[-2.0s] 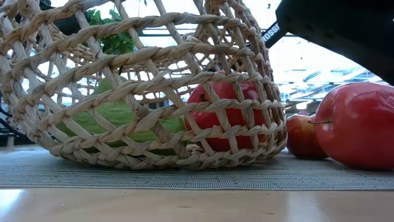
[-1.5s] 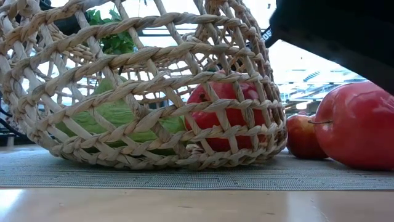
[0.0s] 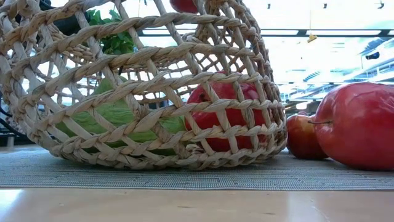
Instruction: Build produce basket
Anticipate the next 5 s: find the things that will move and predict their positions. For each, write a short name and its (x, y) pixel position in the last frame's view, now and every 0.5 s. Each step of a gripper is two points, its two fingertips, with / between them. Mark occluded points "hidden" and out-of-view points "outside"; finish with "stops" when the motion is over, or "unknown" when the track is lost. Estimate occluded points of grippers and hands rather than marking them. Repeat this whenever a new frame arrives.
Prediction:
pomegranate: (187, 1) (181, 2) (176, 3) (175, 8) (177, 12) (176, 8) hidden hidden hidden hidden (113, 7)
black robot gripper: outside outside (165, 0)/(190, 0) (164, 2)/(190, 1) (165, 7)/(191, 4) (164, 3)/(189, 2) outside outside outside outside (108, 0)/(130, 9)

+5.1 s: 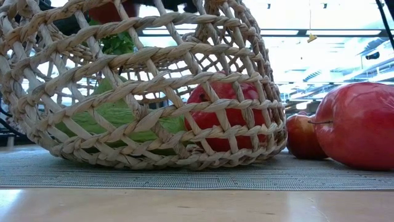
pomegranate: (113, 7) (130, 33) (168, 88) (174, 106) (168, 105) stops
black robot gripper: (108, 0)/(130, 9) (130, 12)/(145, 35) outside (254, 18)/(243, 9) (273, 39)/(272, 35) (311, 63)/(314, 63) (352, 79)/(354, 81) (393, 96)/(393, 99) (393, 108)/(393, 108) (383, 37)/(393, 28) outside

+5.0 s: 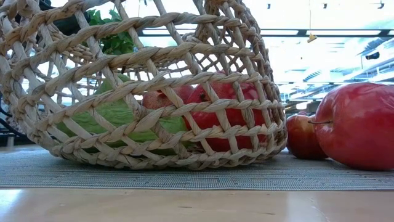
red-orange mango: hidden hidden hidden hidden hidden hidden (117, 17) (123, 27) (128, 51) (157, 96) hidden
black robot gripper: outside outside outside outside outside outside (117, 0)/(128, 17) (121, 11)/(134, 29) (124, 24)/(142, 46) (123, 22)/(142, 47) outside

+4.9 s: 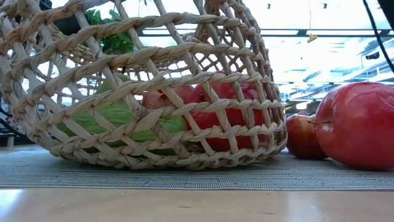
pomegranate: (167, 105) (167, 105) (167, 105) (166, 105) (159, 105) stops
woven basket: (142, 81) (142, 81) (142, 81) (140, 81) (132, 81) stops
black robot gripper: outside (227, 15)/(240, 17) (237, 73)/(253, 74) (245, 124)/(263, 125) (237, 132)/(257, 134) (238, 133)/(257, 135) (238, 124)/(255, 126) (221, 113)/(237, 117) (215, 116)/(231, 120) (219, 117)/(235, 120) (221, 110)/(236, 113)

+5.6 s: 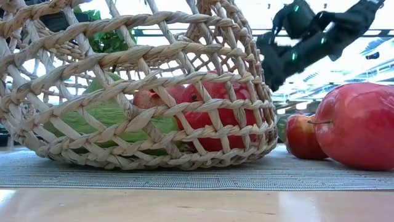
pomegranate: (159, 105) (159, 105) (159, 105) (159, 105) (159, 105) (159, 105) (159, 105) (160, 103) (164, 101) (167, 100) (164, 103)
pink-red peach: hidden hidden hidden hidden hidden hidden hidden (117, 17) (129, 46) (133, 60) (136, 73)
woven basket: (132, 81) (132, 81) (132, 81) (132, 81) (132, 81) (132, 81) (133, 81) (134, 80) (139, 78) (143, 76) (138, 80)
black robot gripper: (223, 103)/(238, 106) (236, 51)/(251, 51) (246, 9)/(261, 6) outside outside outside outside (98, 17)/(126, 25) (114, 44)/(139, 51) (124, 59)/(148, 62) (126, 35)/(143, 38)

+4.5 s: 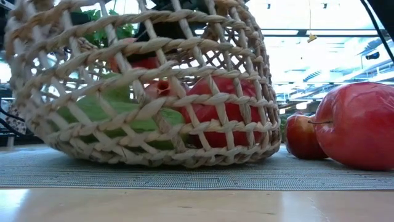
pink-red peach: (133, 60) (136, 73) (137, 82) stops
woven basket: (143, 76) (138, 80) (135, 81) stops
black robot gripper: (124, 59)/(148, 62) (126, 35)/(143, 38) (126, 20)/(140, 23) (225, 15)/(239, 15) (230, 33)/(245, 34) (246, 58)/(258, 56) (266, 74)/(277, 73) (286, 87)/(297, 89) (306, 101)/(316, 104) (317, 113)/(330, 115) (324, 124)/(339, 126)

